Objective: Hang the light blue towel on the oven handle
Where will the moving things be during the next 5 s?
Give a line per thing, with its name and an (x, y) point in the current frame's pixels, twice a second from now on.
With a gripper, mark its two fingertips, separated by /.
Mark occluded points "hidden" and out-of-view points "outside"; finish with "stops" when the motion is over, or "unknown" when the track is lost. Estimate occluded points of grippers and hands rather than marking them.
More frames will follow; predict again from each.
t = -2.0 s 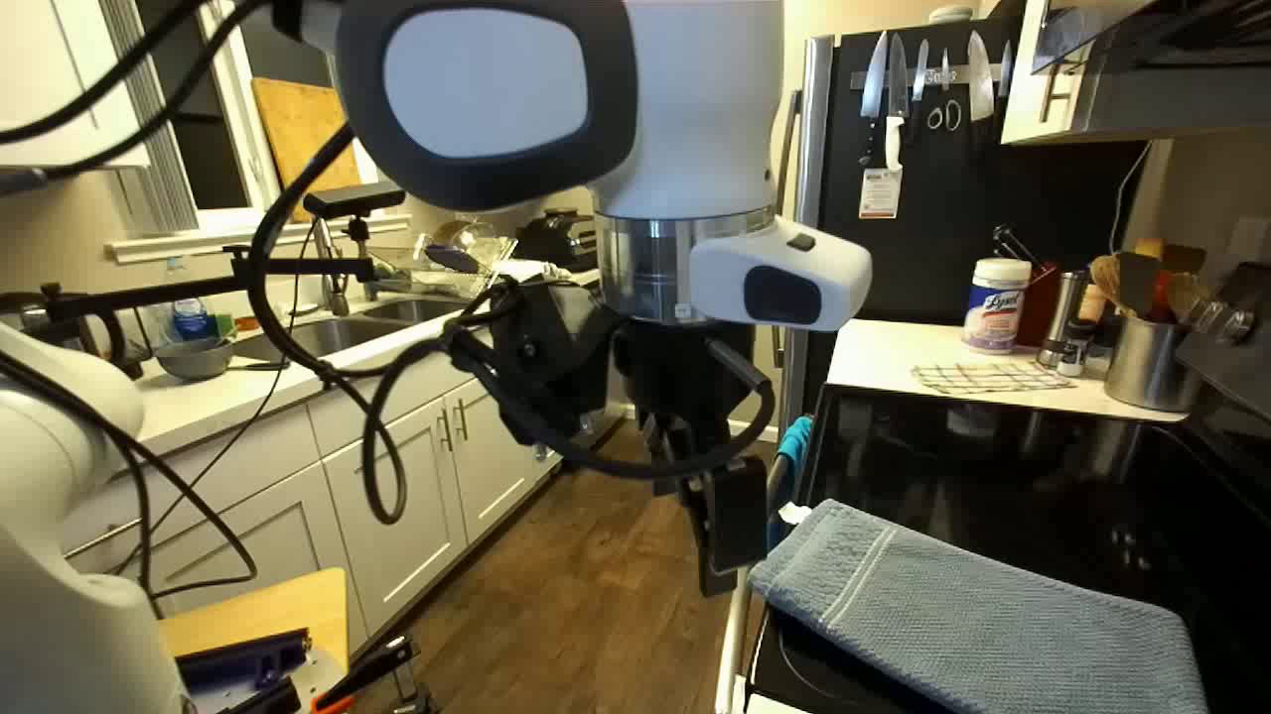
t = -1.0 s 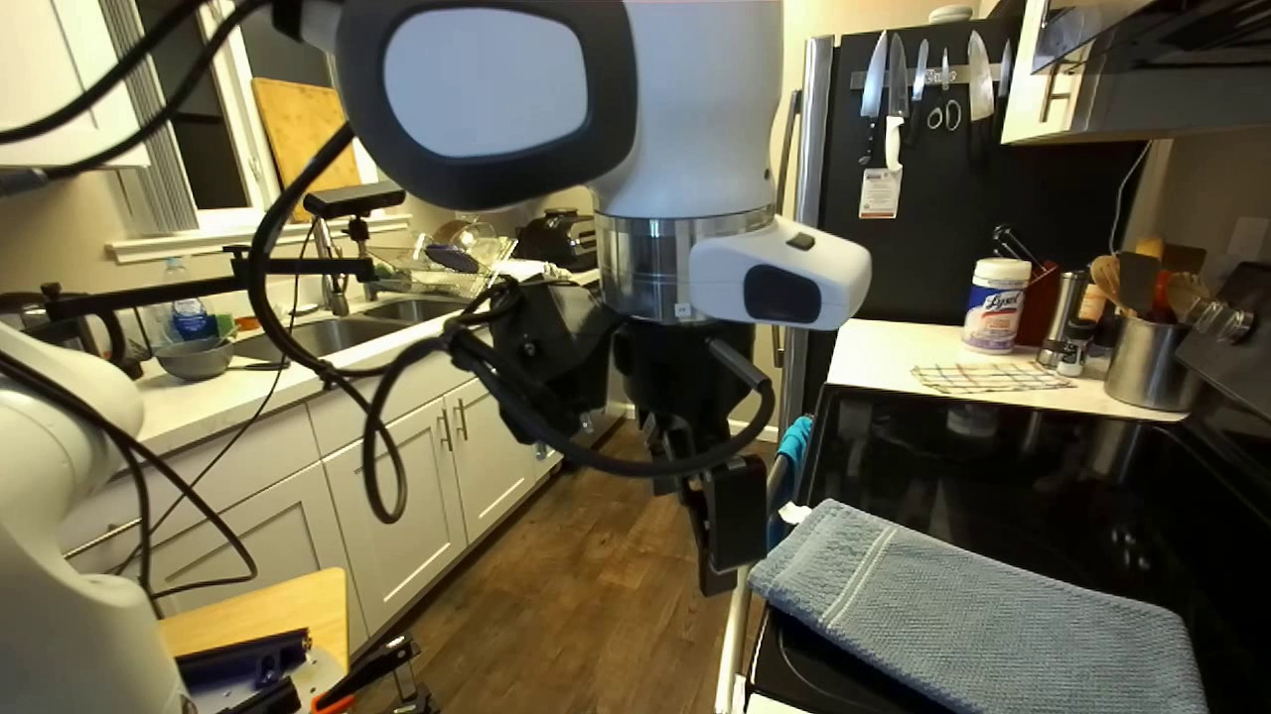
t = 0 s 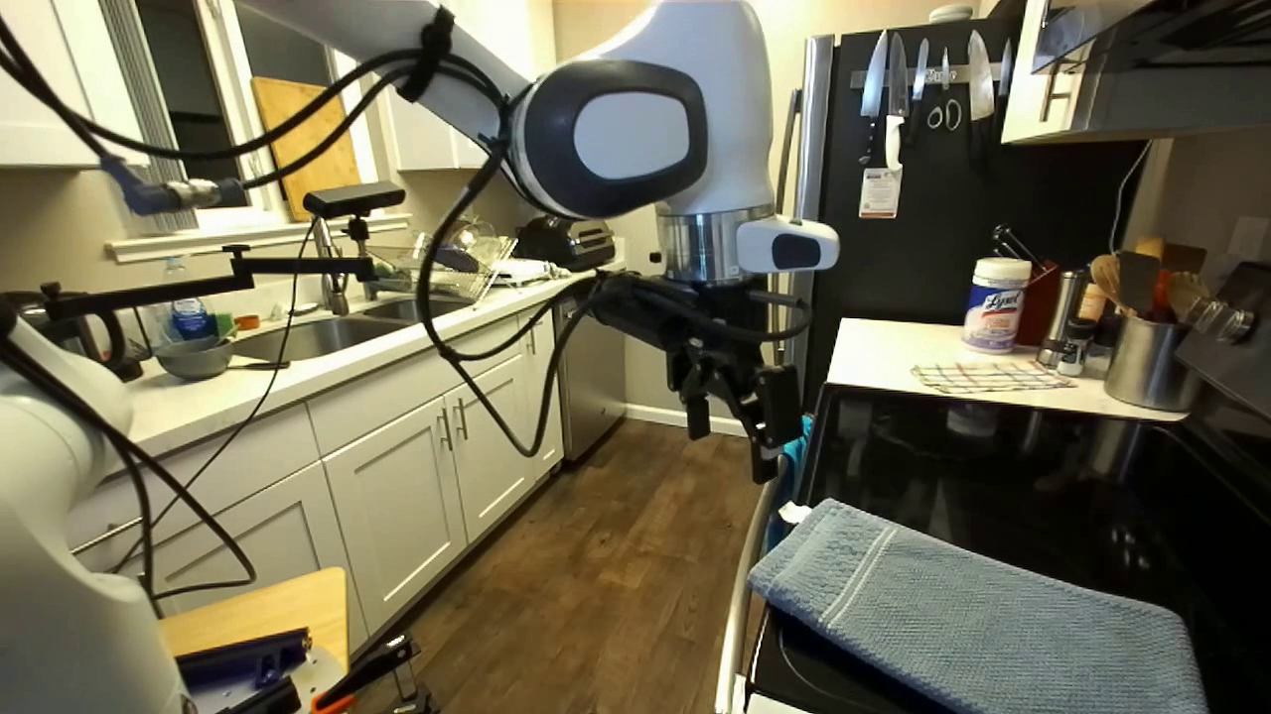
gripper: (762, 479)/(702, 441) (784, 516)/(720, 490) (800, 522)/(735, 509) (805, 518)/(746, 508) (839, 512)/(780, 511) (848, 508)/(788, 510) (861, 530)/(806, 533) (845, 546)/(792, 550) (851, 535)/(798, 543) (882, 539)/(824, 547) (867, 518)/(804, 519)

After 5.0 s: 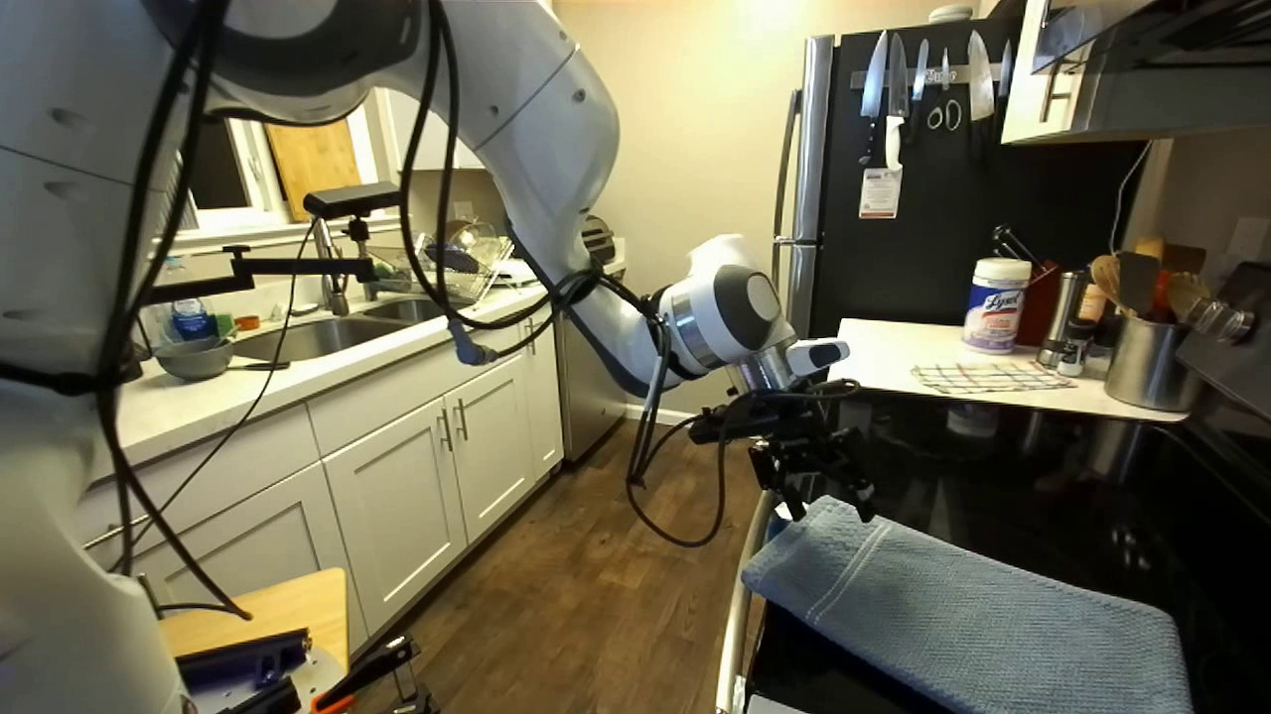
gripper: (867, 518)/(804, 519) (857, 531)/(791, 523) (865, 545)/(797, 535) (865, 550)/(796, 539) (868, 563)/(798, 551) (896, 575)/(821, 566) (909, 574)/(833, 571) (894, 580)/(849, 578) (874, 577)/(867, 577) (883, 562)/(878, 562) (922, 511)/(917, 511)

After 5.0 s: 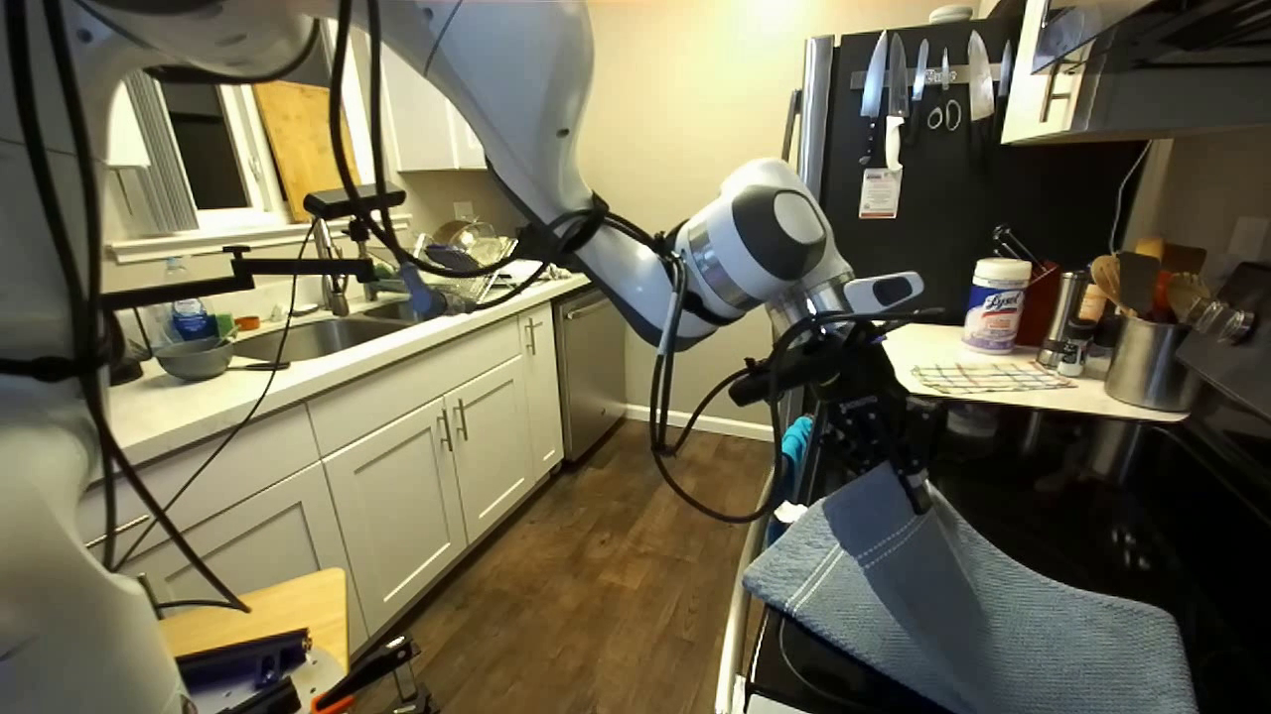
light blue towel: (967, 609) (962, 580) (943, 557) (910, 543) (888, 529) (860, 512) (829, 492) (793, 463) (765, 436) (711, 377) (651, 353)
gripper: (922, 511)/(917, 511) (949, 425)/(943, 426) (921, 365)/(915, 367) (867, 337)/(862, 340) (830, 312)/(826, 315) (788, 281)/(784, 284) (752, 255)/(747, 258) (723, 217)/(718, 221) (691, 183)/(687, 188) (650, 92)/(646, 97) (628, 40)/(625, 47)

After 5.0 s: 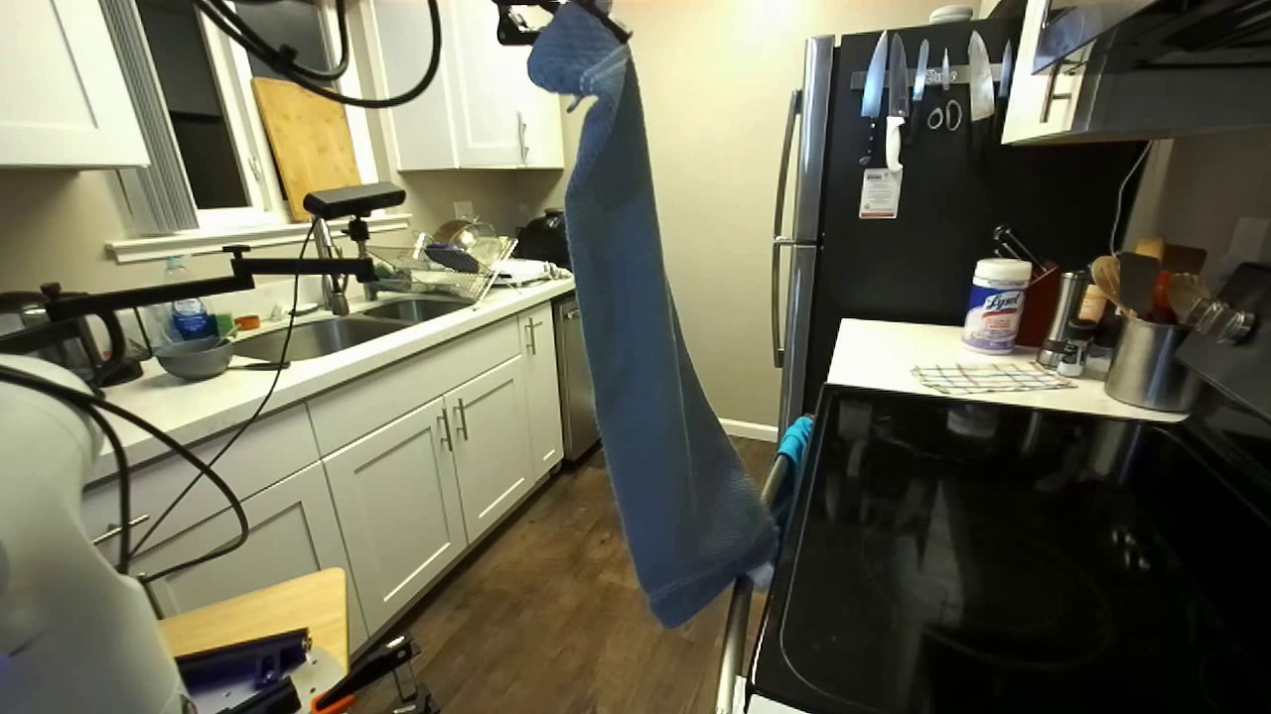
light blue towel: (651, 353) (682, 339) (713, 325) (725, 326) (763, 323) (791, 312) (802, 305) (823, 359) (823, 360) (823, 357) (824, 329)
gripper: (628, 40)/(625, 47) (649, 7)/(645, 14) outside/(721, 2) (768, 2)/(761, 9) outside outside outside (872, 54)/(866, 59) (873, 120)/(867, 124) (868, 92)/(862, 96) (879, 52)/(873, 57)

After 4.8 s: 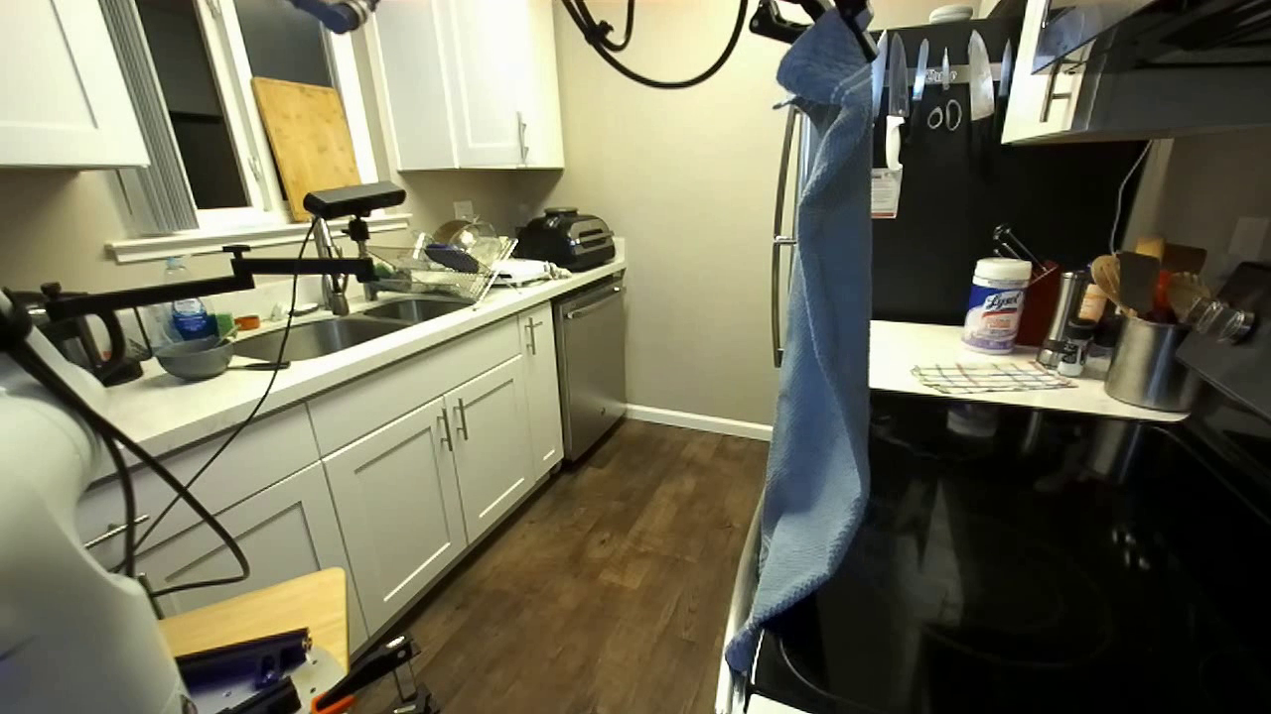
light blue towel: (822, 351) (826, 299) (828, 292) (811, 341) (794, 391) (767, 434) (739, 454) (716, 471) (700, 488) (692, 498) (688, 502)
gripper: (872, 61)/(866, 66) (885, 37)/(879, 42) (884, 41)/(878, 46) (868, 125)/(862, 128) (836, 233)/(830, 235) (795, 293)/(790, 294) (735, 315)/(731, 317) (681, 339)/(678, 340) (631, 388)/(627, 389) (603, 419)/(599, 420) (599, 426)/(596, 426)

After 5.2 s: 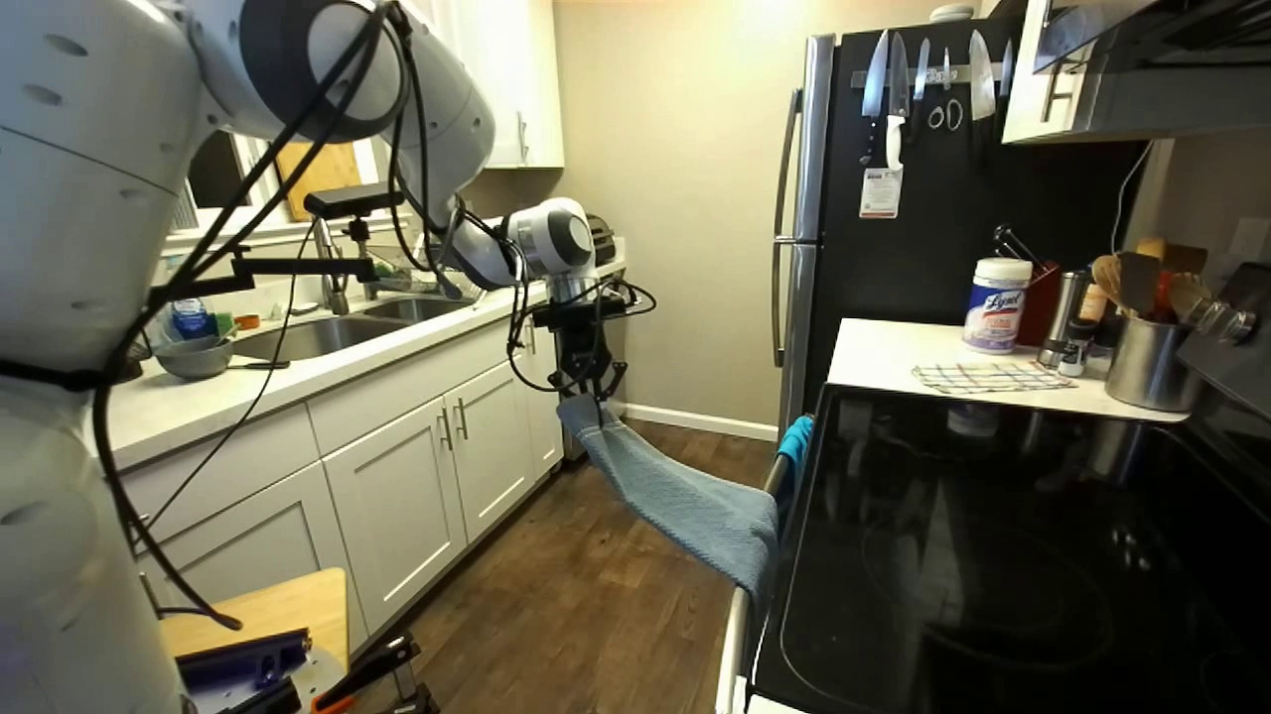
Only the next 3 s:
light blue towel: (687, 502) (685, 506) (739, 601) (739, 602) (741, 599) (744, 594) (747, 589)
gripper: (600, 426)/(597, 427) (586, 426)/(582, 427) (582, 427)/(562, 432) (608, 414)/(565, 427) (661, 413)/(609, 427) (683, 411)/(631, 425) (686, 410)/(634, 424)

